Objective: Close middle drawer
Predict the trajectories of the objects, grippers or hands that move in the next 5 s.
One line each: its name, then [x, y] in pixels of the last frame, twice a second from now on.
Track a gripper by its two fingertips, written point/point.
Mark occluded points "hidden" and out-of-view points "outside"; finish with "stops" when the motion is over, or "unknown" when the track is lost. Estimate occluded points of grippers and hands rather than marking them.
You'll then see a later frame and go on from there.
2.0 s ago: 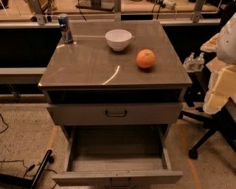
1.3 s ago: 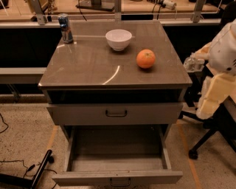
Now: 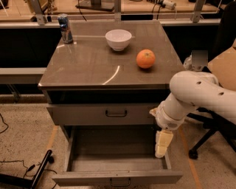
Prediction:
robot gripper: [150, 112]/[159, 156] [147, 125]/[158, 168] [146, 133]/[157, 175] [144, 138]/[155, 181] [143, 147]/[152, 181] [144, 156]/[148, 174] [146, 165]/[147, 172] [145, 170]/[147, 176] [144, 174]/[146, 179] [145, 174]/[147, 179] [147, 176]/[149, 181]

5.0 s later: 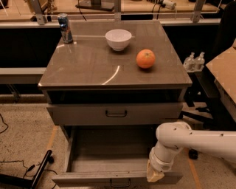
gray drawer with black handle: [118, 157] [118, 157] [118, 157] [118, 157] [118, 155] [118, 153] [118, 150] stops
robot gripper: [147, 176]/[149, 181] [146, 178]/[148, 183] [145, 179]/[147, 185] [144, 179]/[146, 185] [143, 177]/[145, 183] [143, 174]/[145, 179] [143, 167]/[145, 171] [144, 166]/[146, 170] [144, 172]/[146, 176] [143, 174]/[145, 178] [142, 176]/[144, 181]

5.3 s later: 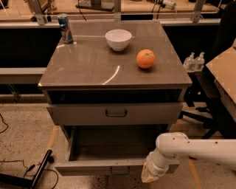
gray drawer with black handle: [118, 150] [118, 148] [118, 146] [118, 144] [118, 144] [118, 144] [118, 144] [117, 143] [117, 141] [117, 139] [117, 136]
robot gripper: [142, 178]/[143, 182] [139, 171]/[141, 175] [140, 165]/[141, 169] [142, 159]/[143, 164] [143, 161]/[145, 165] [142, 169]/[144, 173] [142, 172]/[144, 176] [143, 166]/[144, 170] [143, 160]/[145, 164] [143, 154]/[145, 158] [142, 148]/[144, 151]

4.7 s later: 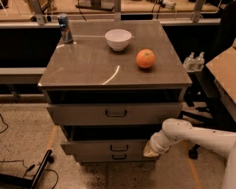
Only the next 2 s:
robot gripper: [143, 152]/[145, 156] [142, 145]/[143, 149] [142, 145]/[144, 148] [145, 148]/[147, 152] [149, 151]/[150, 155]

